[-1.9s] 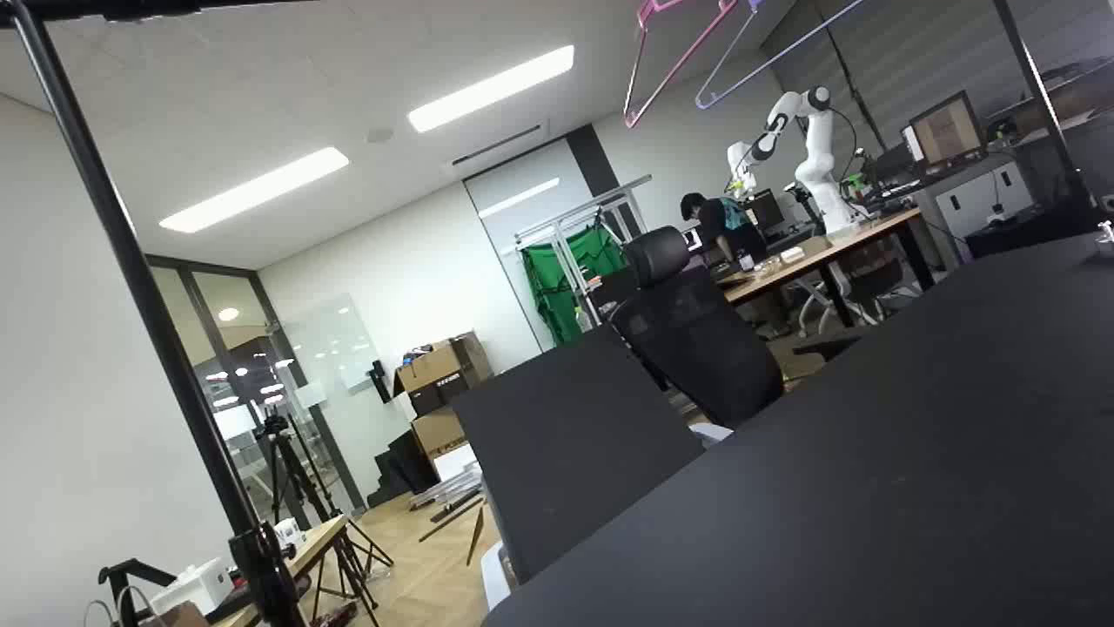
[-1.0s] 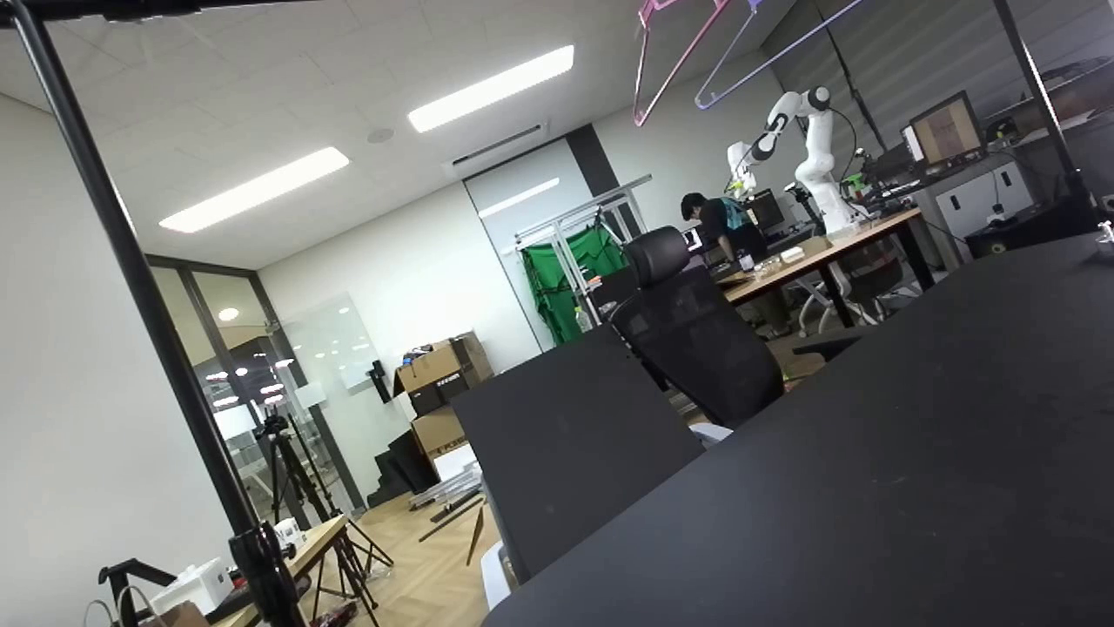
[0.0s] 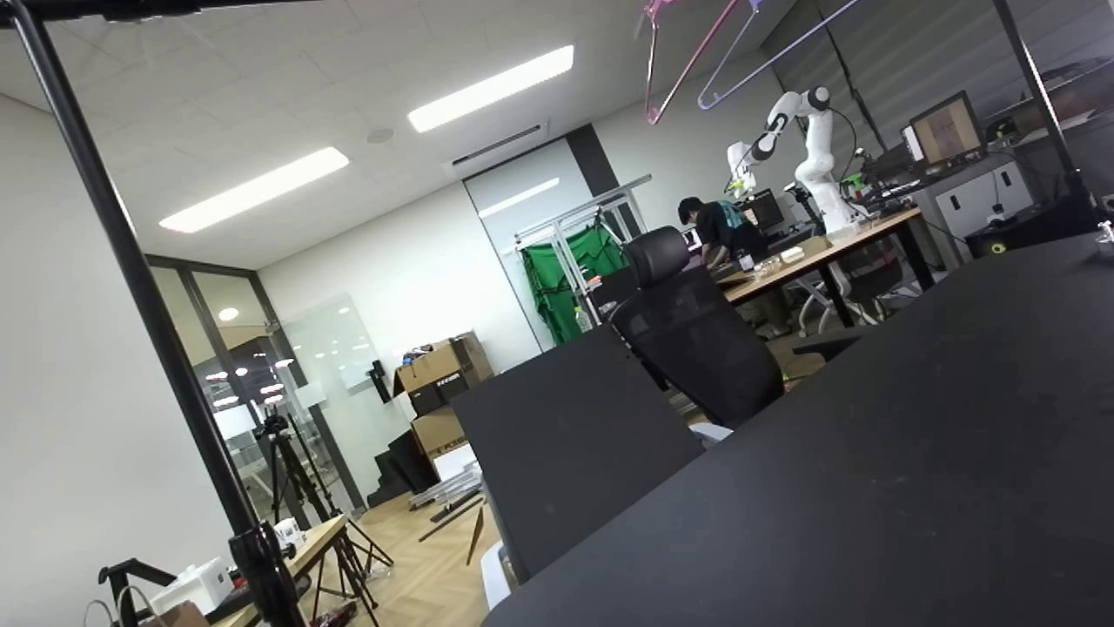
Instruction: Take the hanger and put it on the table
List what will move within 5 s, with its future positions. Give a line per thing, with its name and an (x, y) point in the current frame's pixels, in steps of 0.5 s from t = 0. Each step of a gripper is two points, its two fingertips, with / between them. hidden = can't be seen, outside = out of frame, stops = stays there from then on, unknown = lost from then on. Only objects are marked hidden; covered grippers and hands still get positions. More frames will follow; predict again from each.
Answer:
pink plastic clothes hanger: (686, 26) (685, 29) (685, 31) (684, 33) (683, 30) (676, 33) (673, 33) (675, 31) (669, 23) (657, 15) (648, 7)
robot gripper: outside outside outside outside (667, 7)/(674, 9) (652, 6)/(659, 7) (640, 6)/(647, 6) (639, 8)/(646, 8) outside outside outside

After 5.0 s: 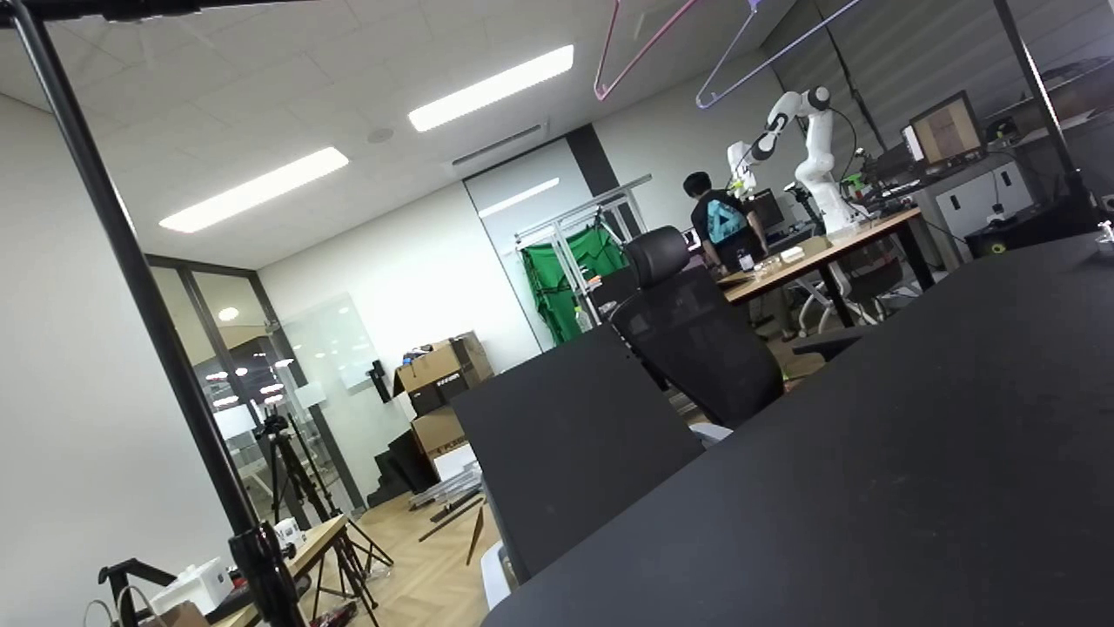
pink plastic clothes hanger: (648, 7) (691, 11) (802, 36) (914, 77) (989, 122) (987, 122) (963, 118) (946, 214) (934, 281) (931, 319) (934, 341)
robot gripper: outside outside outside (852, 69)/(861, 71) (910, 127)/(921, 131) (909, 127)/(919, 131) (883, 132)/(893, 136) (875, 211)/(876, 222) (868, 272)/(867, 288) (865, 306)/(865, 323) (854, 316)/(846, 337)

